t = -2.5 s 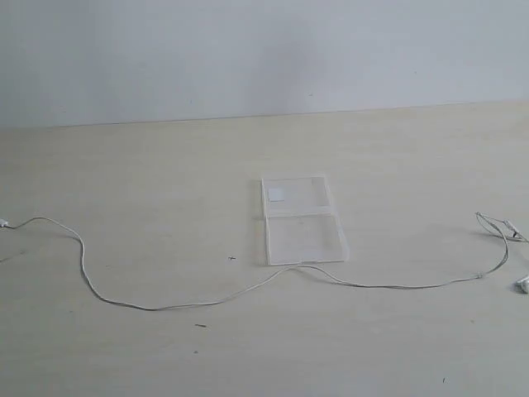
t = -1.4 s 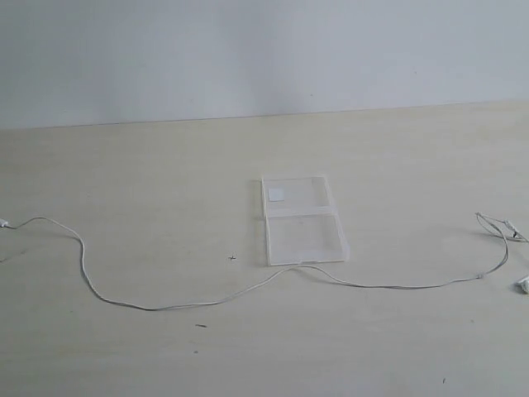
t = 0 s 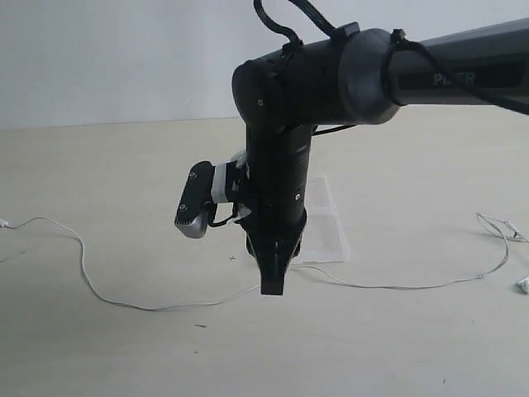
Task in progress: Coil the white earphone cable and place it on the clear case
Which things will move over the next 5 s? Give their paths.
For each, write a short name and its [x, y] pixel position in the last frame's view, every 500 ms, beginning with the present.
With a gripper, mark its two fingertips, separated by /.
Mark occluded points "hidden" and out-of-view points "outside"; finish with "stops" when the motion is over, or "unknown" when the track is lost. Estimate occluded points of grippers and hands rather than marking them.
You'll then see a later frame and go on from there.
white earphone cable: [274, 275] [274, 275] [274, 275] [274, 275] [274, 275] [283, 237] [292, 199] [298, 149] [287, 153] [307, 124] [276, 159]
robot's right gripper: [273, 274]/[273, 263] [306, 286]/[312, 257] [299, 295]/[318, 271] [330, 299]/[349, 277] [308, 304]/[333, 276] [308, 296]/[321, 282] [307, 237]/[308, 236] outside stops

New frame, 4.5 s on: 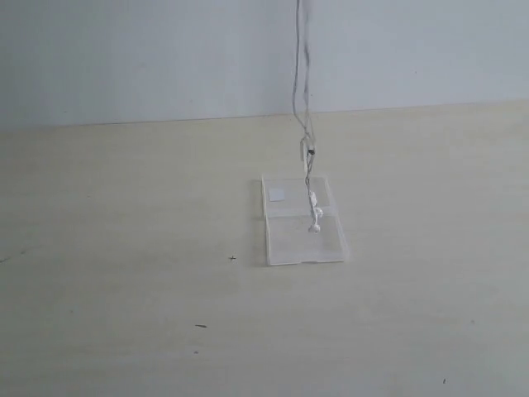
white earphone cable: [307, 124] [276, 159] [300, 141] [241, 145] [147, 174] [299, 151] [274, 141] [170, 186] [157, 149] [119, 170] [80, 190]
robot's left gripper: outside outside outside outside [118, 125]/[121, 127] [125, 99]/[171, 109] [184, 98]/[231, 117] [213, 121]/[218, 123] [189, 102]/[191, 102] [125, 54]/[126, 54] outside
robot's right gripper: outside outside outside outside outside outside outside outside outside outside [176, 105]/[177, 104]

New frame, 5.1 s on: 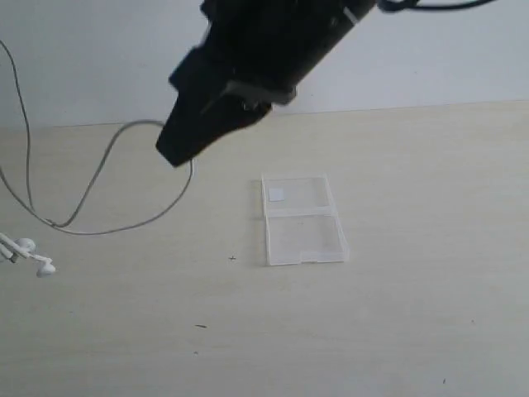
white earphone cable: [73, 194] [62, 206] [50, 218] [36, 223] [30, 201] [45, 187] [36, 189] [25, 191] [25, 189] [26, 188] [21, 195]
robot's right gripper: [168, 153]/[169, 153] [99, 204]/[134, 194] [118, 173]/[156, 146] [23, 119]/[73, 81] outside/[40, 118] outside/[16, 113] outside/[1, 95] outside outside outside outside

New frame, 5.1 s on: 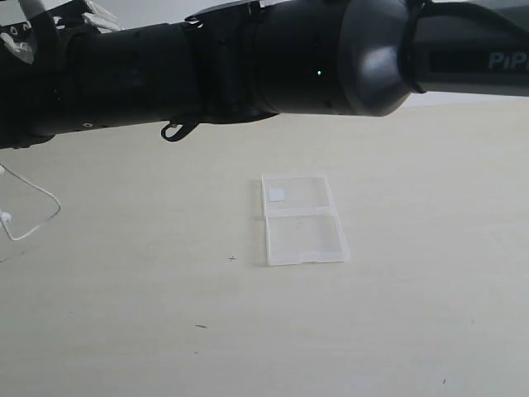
white earphone cable: [20, 197] [19, 194] [18, 192] [59, 137] [83, 84] [95, 84] [132, 114] [162, 135] [221, 131] [267, 125] [293, 124]
robot's left gripper: outside outside outside outside [23, 77]/[24, 77] [54, 123]/[55, 123] [113, 167]/[114, 167] [132, 167]/[147, 172] [118, 116]/[164, 130] [82, 177]/[82, 177] [46, 263]/[46, 263]
robot's right gripper: outside outside outside [22, 102]/[24, 101] [52, 22]/[53, 20] [89, 53]/[90, 51] [140, 84]/[140, 82] [174, 105]/[174, 103] [249, 101]/[249, 99] [310, 35]/[312, 33] [285, 80]/[286, 80]

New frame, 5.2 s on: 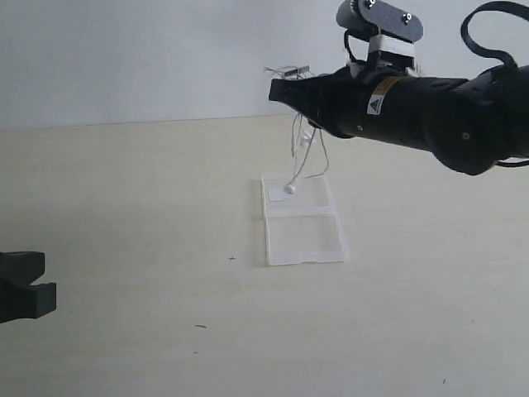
white earphone cable: [303, 124] [302, 155] [305, 190] [306, 210] [306, 214] [303, 215] [299, 219] stops
robot's left gripper: [45, 263]/[46, 263] [45, 263]/[46, 263] [45, 263]/[45, 263] [45, 263]/[46, 263] [50, 264]/[51, 264] [55, 265]/[56, 265] stops
robot's right gripper: [297, 101]/[299, 101] [292, 128]/[293, 128] [296, 172]/[297, 173] [309, 201]/[310, 201] [306, 202]/[308, 202] [297, 213]/[298, 213] [267, 192]/[307, 187] [294, 132]/[327, 126] [451, 166]/[451, 166] [504, 148]/[505, 148] outside

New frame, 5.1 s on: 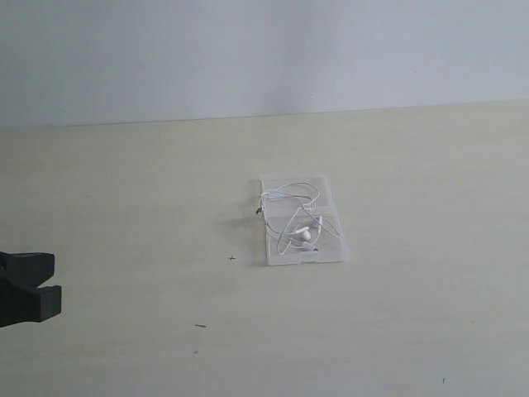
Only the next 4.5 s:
robot's left gripper: [55, 265]/[55, 265] [55, 265]/[55, 265] [55, 265]/[55, 265] [55, 265]/[55, 265] [55, 265]/[55, 265] [55, 265]/[55, 265] [55, 265]/[55, 265] outside outside outside

